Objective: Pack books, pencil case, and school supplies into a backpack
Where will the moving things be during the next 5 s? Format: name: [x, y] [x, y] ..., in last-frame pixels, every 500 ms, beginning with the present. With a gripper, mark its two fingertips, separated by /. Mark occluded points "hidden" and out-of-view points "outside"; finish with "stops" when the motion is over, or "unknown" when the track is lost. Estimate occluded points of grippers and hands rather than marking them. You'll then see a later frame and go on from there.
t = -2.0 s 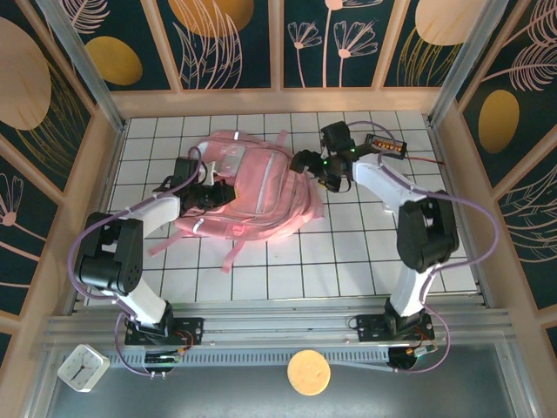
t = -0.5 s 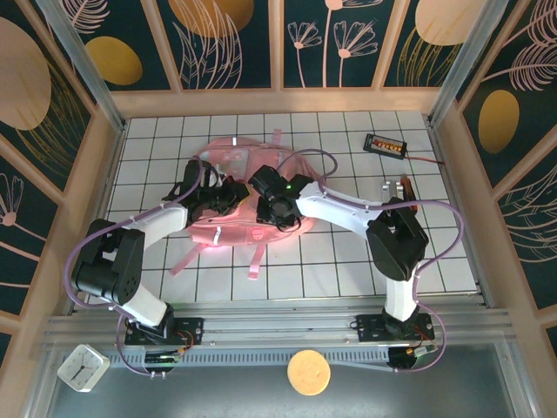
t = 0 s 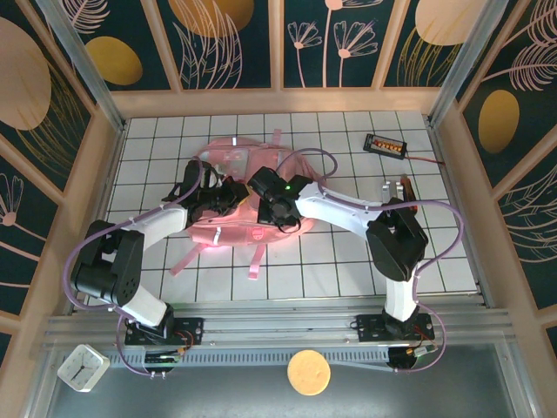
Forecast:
pink backpack: [252, 192] [251, 192] [247, 195] [247, 195] [240, 196] stops
robot's left gripper: [250, 192]/[251, 192] [248, 195]/[249, 195] [240, 195]/[247, 189] [230, 216]/[235, 203] [223, 239]/[225, 224] [222, 243]/[222, 229] [223, 237]/[223, 224] [227, 225]/[227, 225] [227, 224]/[227, 224] [226, 222]/[227, 222] [223, 219]/[223, 219]
robot's right gripper: [270, 219]/[270, 219] [277, 224]/[277, 224] [281, 221]/[281, 221] [275, 222]/[275, 222] [248, 233]/[248, 233] [242, 230]/[243, 230] [241, 231]/[242, 231] [240, 232]/[241, 232] [243, 233]/[243, 233] [250, 234]/[251, 234] [259, 229]/[260, 229]

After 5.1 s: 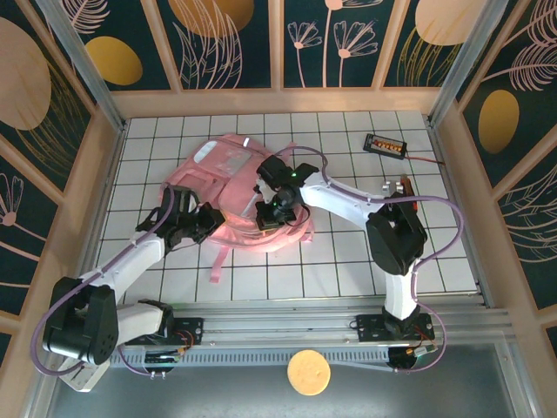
robot's left gripper: [223, 219]/[223, 218] [219, 214]/[219, 214] [213, 221]/[218, 215] [215, 226]/[218, 216] [228, 230]/[232, 220] [232, 233]/[237, 222] [236, 230]/[237, 226] [235, 224]/[235, 224] [232, 229]/[232, 229] [233, 231]/[233, 230] [228, 228]/[229, 228]
robot's right gripper: [260, 229]/[260, 229] [256, 228]/[257, 228] [249, 224]/[249, 223] [243, 225]/[244, 225] [243, 225]/[243, 225] [244, 226]/[244, 226] [243, 226]/[244, 226] [253, 229]/[254, 229] [283, 211]/[283, 211] [293, 195]/[293, 195] [297, 184]/[297, 184]

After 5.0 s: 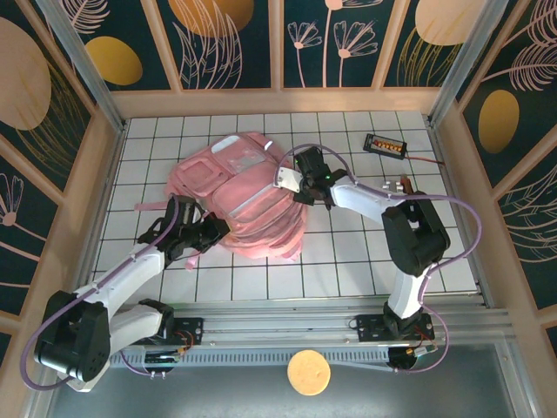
pink backpack: [238, 194] [233, 194] [245, 193] [249, 195] [252, 197] [251, 197] [249, 197] [248, 197] [242, 203] [239, 203] [248, 192]
robot's left gripper: [228, 228]/[229, 228] [223, 229]/[223, 229] [207, 215]/[210, 213] [201, 219]/[210, 201] [237, 226]/[239, 210] [240, 229]/[241, 212] [238, 239]/[240, 223] [243, 225]/[244, 224] [235, 228]/[235, 228] [235, 230]/[235, 230] [241, 222]/[241, 222]
robot's right gripper: [297, 184]/[297, 184] [288, 175]/[288, 174] [292, 190]/[292, 190] [284, 207]/[284, 207] [276, 214]/[276, 213] [275, 212]/[275, 212] [270, 214]/[271, 213] [268, 218]/[268, 218] [280, 213]/[280, 212] [280, 207]/[288, 192] [283, 161]/[307, 136]

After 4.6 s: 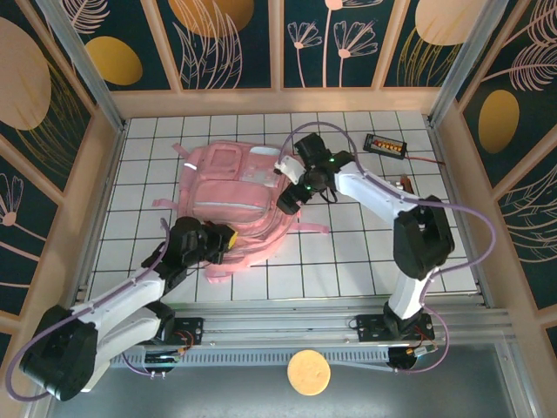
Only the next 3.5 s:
pink backpack: [238, 203] [250, 189] [262, 176] stops
robot's left gripper: [236, 232]/[236, 231] [243, 221]/[243, 221] [262, 198]/[264, 192] [247, 203]/[260, 180] [174, 189]/[203, 176] [143, 197]/[173, 186] [151, 185]/[181, 179] [151, 192]/[181, 187]
robot's right gripper: [281, 205]/[295, 183] [285, 153]/[312, 130] [311, 147]/[344, 133] [358, 142]/[391, 145] [375, 188]/[403, 192] [374, 176]/[402, 179] [370, 177]/[398, 179] [359, 178]/[387, 176]

